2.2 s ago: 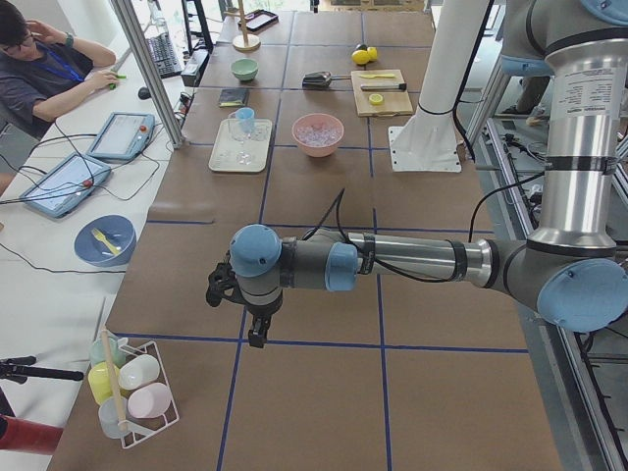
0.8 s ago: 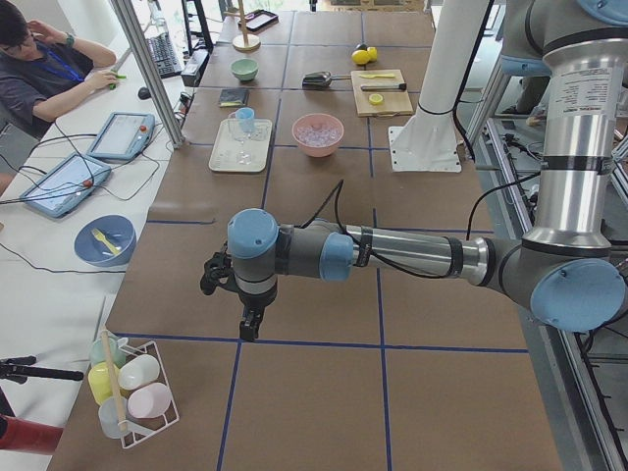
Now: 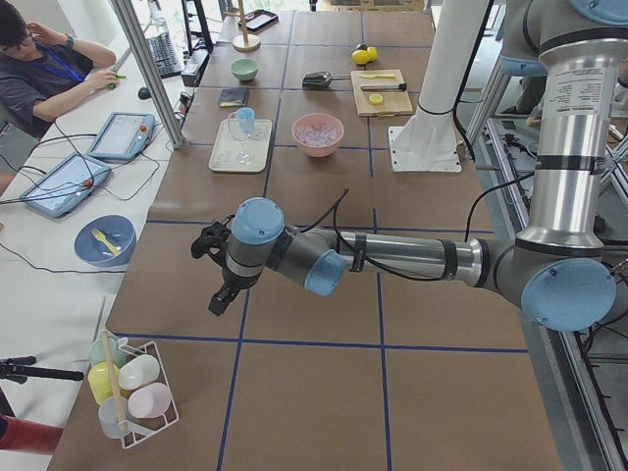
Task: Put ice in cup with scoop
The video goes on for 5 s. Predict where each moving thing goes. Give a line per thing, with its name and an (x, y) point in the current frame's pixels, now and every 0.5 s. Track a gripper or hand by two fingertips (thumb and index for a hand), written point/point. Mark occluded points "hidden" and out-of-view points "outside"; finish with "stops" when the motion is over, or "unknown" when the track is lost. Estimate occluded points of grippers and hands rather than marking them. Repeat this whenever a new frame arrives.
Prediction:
robot's left gripper: (220, 309)/(244, 281) (215, 280)/(242, 258) (237, 233)/(266, 223) (269, 199)/(296, 195) (297, 178)/(321, 178) (303, 166)/(326, 167) (308, 158)/(330, 160) stops
robot's right gripper: (315, 18)/(313, 11) (313, 18)/(310, 11) (312, 18)/(309, 11) (311, 18)/(308, 11) (312, 19)/(308, 12) (311, 19)/(308, 12) (312, 22)/(308, 16) (312, 27)/(310, 21) (316, 39)/(317, 31) (331, 58)/(333, 49) (340, 80)/(341, 70)

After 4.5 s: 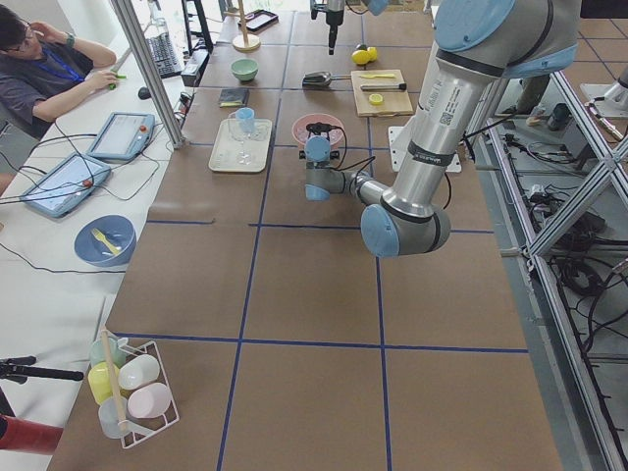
metal ice scoop: (321, 80) (321, 80) (321, 80) (320, 78) (317, 74) (314, 73) (314, 74) (317, 76) (320, 78) (325, 89) (329, 99)
robot's right gripper: (332, 60)/(334, 52) (340, 81)/(341, 72) (342, 88)/(343, 79) (345, 90)/(345, 85) (343, 86)/(343, 83) (338, 80)/(337, 77) (336, 78)/(333, 76) (335, 70)/(331, 68) (341, 65)/(337, 63) (346, 75)/(342, 72) (350, 78)/(346, 76)

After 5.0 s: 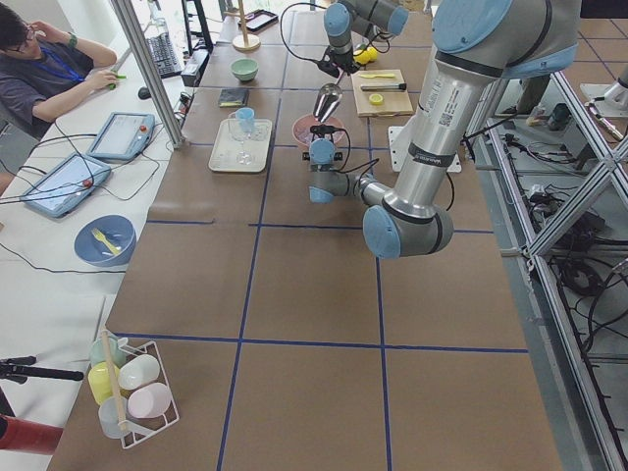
metal ice scoop: (329, 99) (329, 103) (330, 107) (327, 114) (324, 119) (322, 121) (321, 119) (318, 115) (313, 112) (306, 107) (291, 96)
robot's right gripper: (350, 78)/(346, 76) (349, 82)/(345, 79) (350, 86)/(346, 83) (346, 94)/(342, 92) (342, 103)/(338, 100) (340, 106)/(336, 104) (339, 108)/(335, 106) (338, 107)/(334, 105) (336, 109)/(333, 106) (333, 104)/(330, 102) (319, 90)/(316, 87)

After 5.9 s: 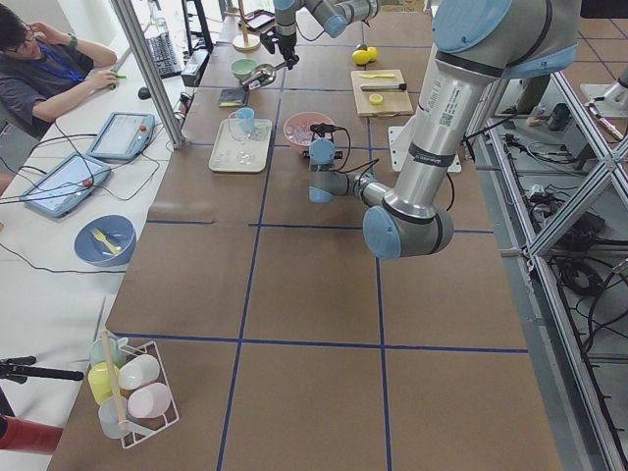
metal ice scoop: (263, 76) (263, 80) (264, 83) (266, 84) (262, 83) (258, 80) (252, 77) (250, 66) (258, 44) (282, 35) (298, 47)
robot's right gripper: (292, 72)/(289, 69) (293, 70)/(291, 67) (291, 71)/(288, 68) (292, 69)/(288, 66) (287, 66)/(284, 64) (280, 64)/(277, 62) (280, 63)/(276, 61) (278, 53)/(275, 50) (291, 40)/(290, 38) (313, 38)/(312, 35) (326, 55)/(326, 53)

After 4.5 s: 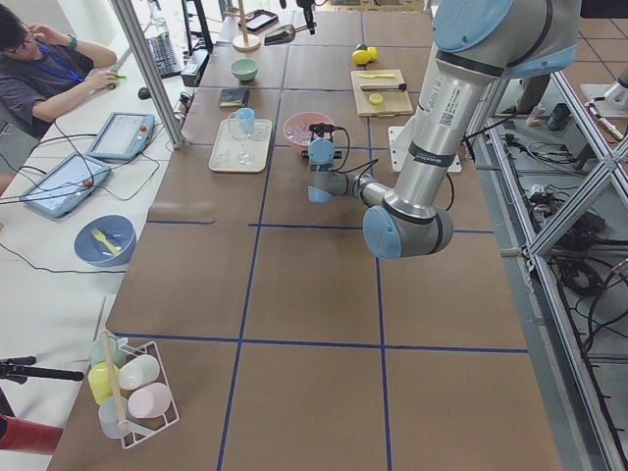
metal ice scoop: (285, 34) (299, 49) (311, 61) (316, 71) (319, 77) stops
robot's left gripper: (310, 155)/(332, 155) (310, 155)/(332, 156) (310, 156)/(332, 157) (311, 157)/(333, 157) (311, 157)/(333, 158) (311, 157)/(333, 158) (311, 157)/(333, 158) (310, 156)/(332, 157) (305, 156)/(328, 157) (290, 163)/(313, 164) (262, 178)/(287, 177)
robot's right gripper: (314, 39)/(314, 36) (328, 57)/(328, 55) (338, 74)/(338, 72) (344, 83)/(344, 81) (345, 86)/(345, 83) (345, 87)/(345, 85) (345, 88)/(345, 85) (341, 90)/(341, 80) (322, 73)/(321, 63) (312, 39)/(308, 29) (320, 15)/(316, 6)

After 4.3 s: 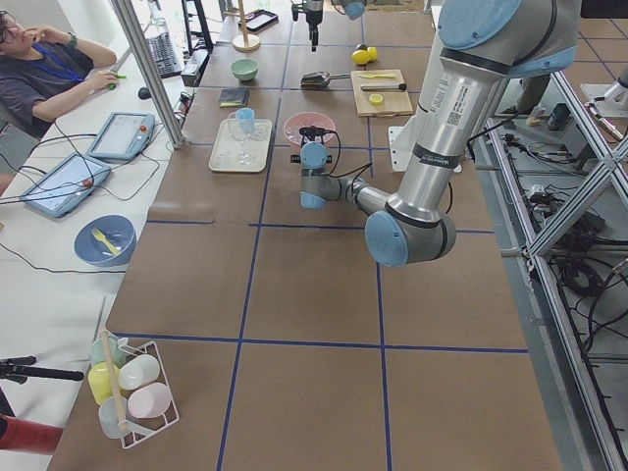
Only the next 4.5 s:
hand on the left: (32, 39)/(22, 31) (32, 39)/(22, 32) (31, 39)/(22, 32) (30, 38)/(23, 32) (41, 64)/(36, 64) (51, 90)/(51, 97) (40, 103)/(44, 115) stops
robot's left gripper: (298, 159)/(321, 160) (278, 169)/(302, 169) (242, 197)/(268, 194) (211, 238)/(238, 223) (193, 279)/(219, 256) (203, 315)/(223, 284) (237, 339)/(251, 304) (239, 338)/(253, 304) (237, 334)/(252, 300) (237, 332)/(252, 298)
robot's right gripper: (314, 54)/(312, 44) (313, 23)/(308, 14) (328, 12)/(324, 3) stops

